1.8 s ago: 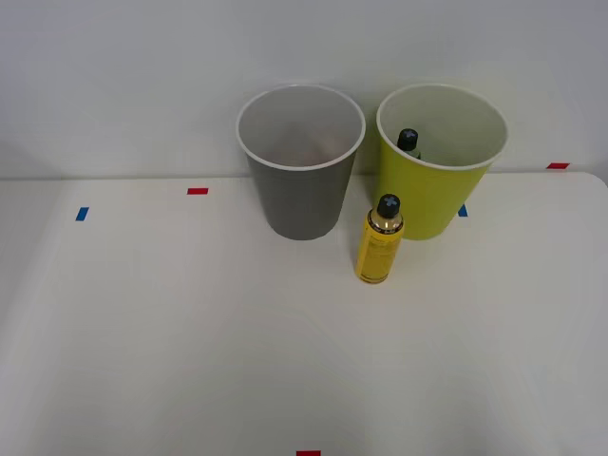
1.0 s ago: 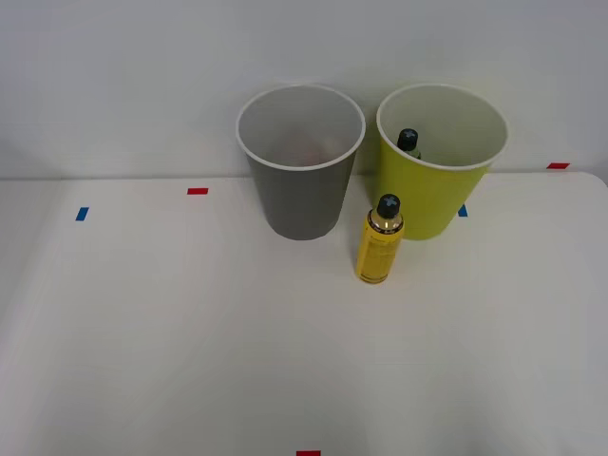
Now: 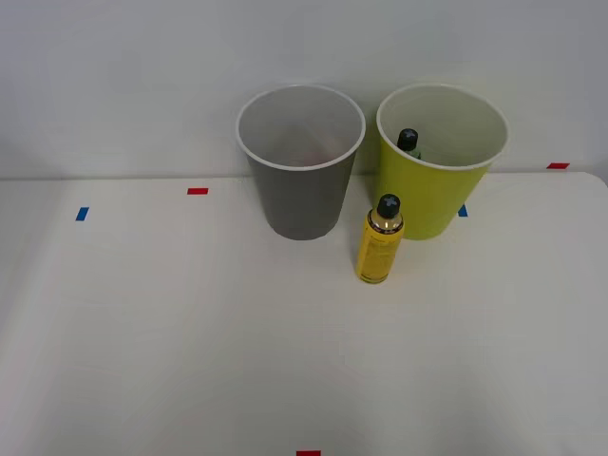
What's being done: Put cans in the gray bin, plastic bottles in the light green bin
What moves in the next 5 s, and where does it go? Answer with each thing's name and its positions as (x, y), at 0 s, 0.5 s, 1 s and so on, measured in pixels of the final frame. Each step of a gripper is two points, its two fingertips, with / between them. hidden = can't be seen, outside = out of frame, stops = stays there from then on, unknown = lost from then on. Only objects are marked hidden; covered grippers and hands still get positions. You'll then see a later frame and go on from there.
robot's right gripper: outside outside outside outside outside outside outside/(520, 443) (396, 359)/(458, 343) (363, 282)/(423, 274) (364, 252)/(422, 246) (359, 233)/(417, 228)

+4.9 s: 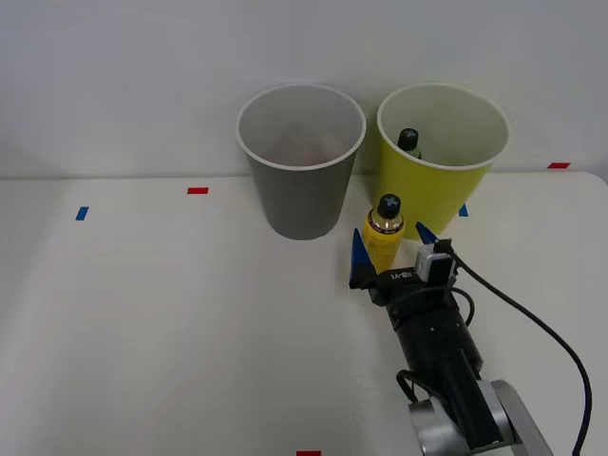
yellow bottle with black cap: (380, 241) (380, 241) (380, 241) (380, 241) (380, 241) (384, 241) (390, 241) (391, 245) (401, 210) (429, 113) (449, 32)
robot's right gripper: (359, 234)/(417, 228) (359, 236)/(416, 230) (356, 227)/(413, 222) (355, 226)/(412, 221) (354, 225)/(410, 220) (362, 225)/(407, 220) (383, 222)/(395, 221) (383, 225)/(394, 224) (391, 192)/(403, 193) (425, 87)/(437, 92) outside

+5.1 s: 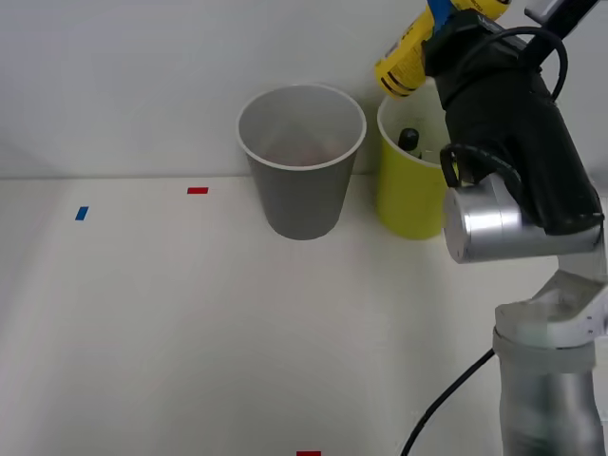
yellow bottle with black cap: (449, 27) (471, 21) (476, 45) (447, 87) (419, 130) (418, 144) (433, 156) stops
robot's right gripper: outside outside (475, 15)/(488, 19) (466, 19)/(485, 23) (436, 18)/(500, 33) (433, 19)/(495, 35) (435, 16)/(497, 33) (450, 11)/(510, 33) (482, 114)/(551, 127) (500, 233)/(581, 236) (508, 293)/(597, 288)

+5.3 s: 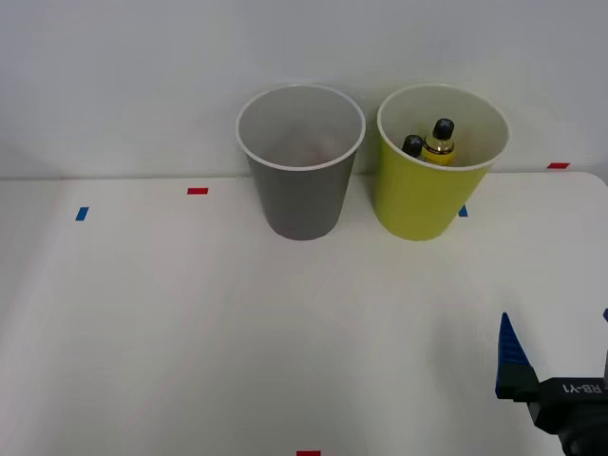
robot's right gripper: (511, 321)/(606, 319) (510, 359)/(595, 360) (495, 402)/(570, 402) (492, 420)/(573, 414) (488, 426)/(567, 418) (504, 431)/(579, 420) (497, 444)/(573, 428) (491, 449)/(568, 434) (490, 453)/(569, 438) stops

